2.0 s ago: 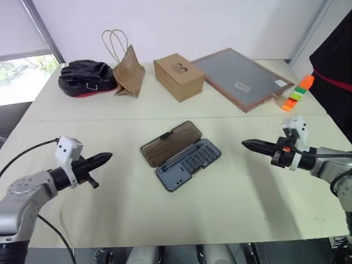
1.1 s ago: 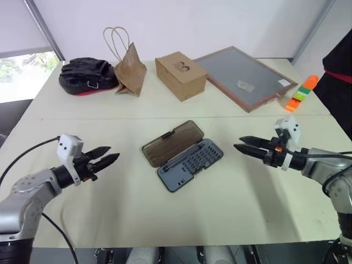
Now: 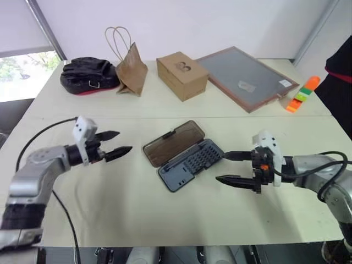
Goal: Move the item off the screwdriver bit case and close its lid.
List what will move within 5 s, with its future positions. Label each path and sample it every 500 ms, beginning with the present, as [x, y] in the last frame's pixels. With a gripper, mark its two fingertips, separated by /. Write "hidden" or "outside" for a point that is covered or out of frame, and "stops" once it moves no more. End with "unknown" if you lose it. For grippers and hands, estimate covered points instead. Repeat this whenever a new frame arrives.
screwdriver bit case with dark translucent lid: [182, 155] [182, 155] [180, 158] [179, 162] [179, 172] [179, 172] [178, 172] stops
left gripper: [120, 133]/[133, 147] [145, 131]/[154, 145] [156, 137]/[159, 142] [159, 139]/[160, 141] [166, 141]/[166, 145] [165, 127]/[166, 143] [157, 124]/[161, 135] [150, 164]/[150, 166] [152, 176]/[152, 178] [154, 189]/[154, 191] [156, 172]/[155, 175]
right gripper: [222, 156]/[215, 178] [219, 155]/[209, 175] [221, 153]/[211, 172] [223, 151]/[213, 171] [224, 152]/[213, 170] [224, 150]/[213, 168] [227, 136]/[215, 153] [226, 124]/[214, 139] [219, 128]/[208, 144] [211, 131]/[202, 148] [211, 127]/[202, 144]

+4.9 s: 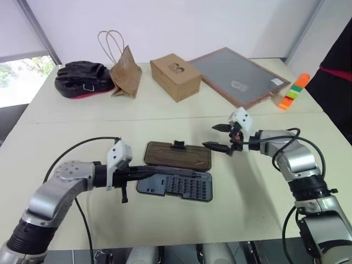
screwdriver bit case with dark translucent lid: [176, 171] [176, 171] [175, 172] [173, 170] [176, 162] [177, 161] [177, 162] [177, 163] [178, 167] [181, 174] [181, 175]
left gripper: [157, 169]/[156, 173] [154, 181]/[154, 183] [156, 180]/[156, 182] [155, 181]/[155, 182] [157, 167]/[156, 170] [157, 155]/[157, 158] [157, 144]/[157, 146] [158, 137]/[158, 139] [161, 133]/[160, 135] [169, 126]/[169, 128] [191, 148]/[191, 150]
right gripper: [212, 127]/[202, 144] [210, 128]/[200, 144] [200, 143]/[198, 148] [194, 145]/[193, 148] [197, 137]/[197, 139] [196, 131]/[196, 139] [195, 126]/[194, 141] [199, 115]/[196, 141] [214, 114]/[207, 133] [191, 158]/[190, 163] [181, 193]/[182, 195]

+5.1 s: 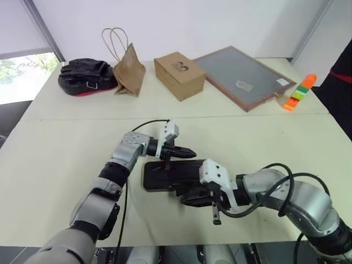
screwdriver bit case with dark translucent lid: [181, 175] [180, 175] [178, 176] [176, 175] [175, 175] [178, 175] [178, 177] [184, 179] [184, 179] [183, 178] [175, 178]
left gripper: [196, 154]/[196, 156] [194, 154]/[194, 156] [189, 156]/[188, 158] [187, 157]/[186, 159] [184, 157]/[183, 159] [185, 158]/[184, 161] [187, 159]/[186, 161] [197, 160]/[196, 162] [197, 160]/[196, 162] [195, 160]/[194, 162] [185, 161]/[184, 163]
right gripper: [180, 199]/[180, 201] [174, 189]/[174, 191] [172, 190]/[173, 192] [170, 191]/[170, 194] [168, 193]/[168, 195] [173, 190]/[173, 193] [172, 191]/[173, 194] [179, 184]/[180, 186] [178, 184]/[179, 186] [175, 189]/[176, 191] [168, 188]/[168, 190]

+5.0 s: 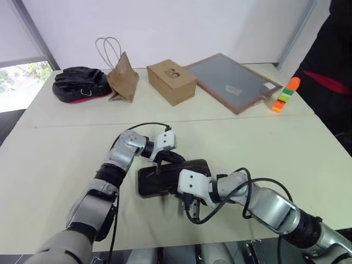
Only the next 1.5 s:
screwdriver bit case with dark translucent lid: [175, 178] [171, 178] [169, 178] [168, 178]

